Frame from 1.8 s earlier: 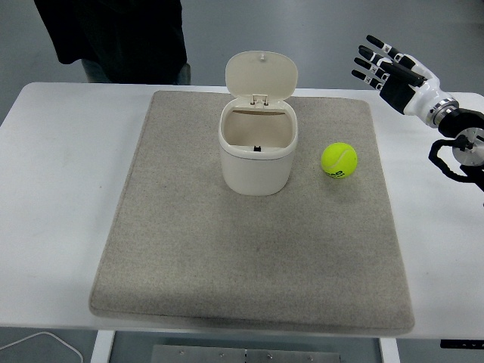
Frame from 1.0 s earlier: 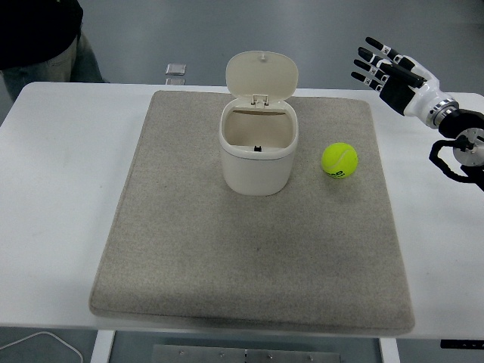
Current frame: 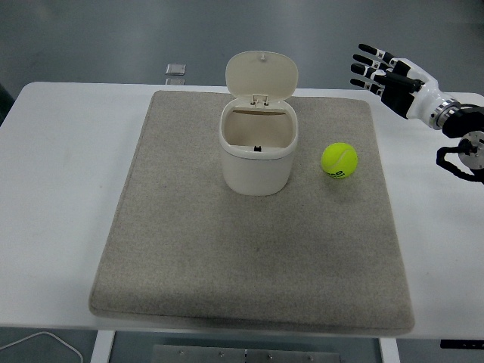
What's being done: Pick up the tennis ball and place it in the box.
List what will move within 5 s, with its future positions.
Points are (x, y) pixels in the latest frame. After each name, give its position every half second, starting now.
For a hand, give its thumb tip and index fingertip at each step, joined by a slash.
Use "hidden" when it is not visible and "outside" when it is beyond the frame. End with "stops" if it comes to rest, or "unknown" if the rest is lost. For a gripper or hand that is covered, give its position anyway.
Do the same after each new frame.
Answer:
yellow tennis ball: (339, 160) (339, 160) (339, 160) (339, 160) (339, 160) (339, 160) (339, 160) (341, 161) (345, 162) (355, 163) (360, 164)
black and white robot hand: (374, 78)/(358, 46) (363, 89)/(356, 54) (353, 105)/(350, 66) (346, 139)/(331, 94) (343, 156)/(322, 113) (341, 172)/(318, 130) (336, 178)/(315, 137) (332, 179)/(316, 148) (330, 179)/(322, 164) (333, 174)/(328, 168) (334, 167)/(320, 154)

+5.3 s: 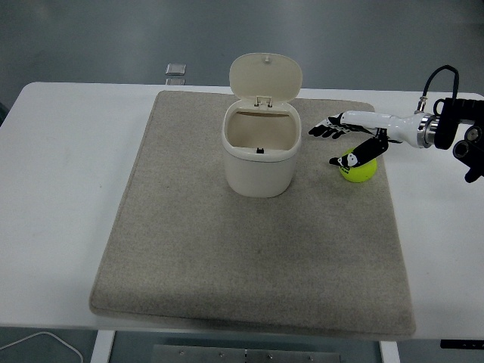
yellow tennis ball: (358, 164) (358, 164) (358, 164) (358, 164) (358, 161) (359, 155) (360, 139) (347, 119) (301, 117) (277, 119) (271, 130)
black and white robot hand: (330, 162)/(309, 133) (358, 171)/(331, 131) (361, 179)/(336, 137) (358, 184)/(334, 142) (354, 180)/(333, 148) (353, 172)/(336, 149) (352, 157)/(335, 134) (341, 138)/(319, 113) (298, 138)/(272, 111) (273, 140)/(248, 112) (268, 146)/(240, 107)

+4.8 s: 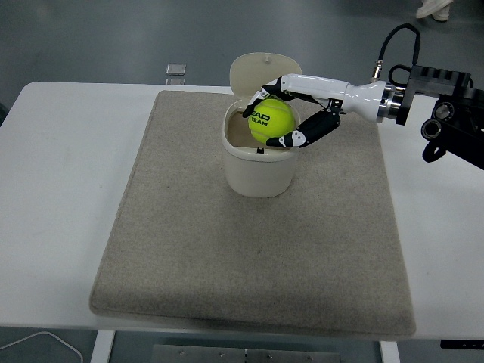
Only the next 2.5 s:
yellow tennis ball: (271, 122) (271, 139) (272, 145) stops
black and white robot hand: (266, 143)/(243, 116) (271, 149)/(237, 97) (306, 146)/(262, 91) (355, 113)/(325, 56) (345, 80)/(348, 44) (361, 82)/(346, 50)

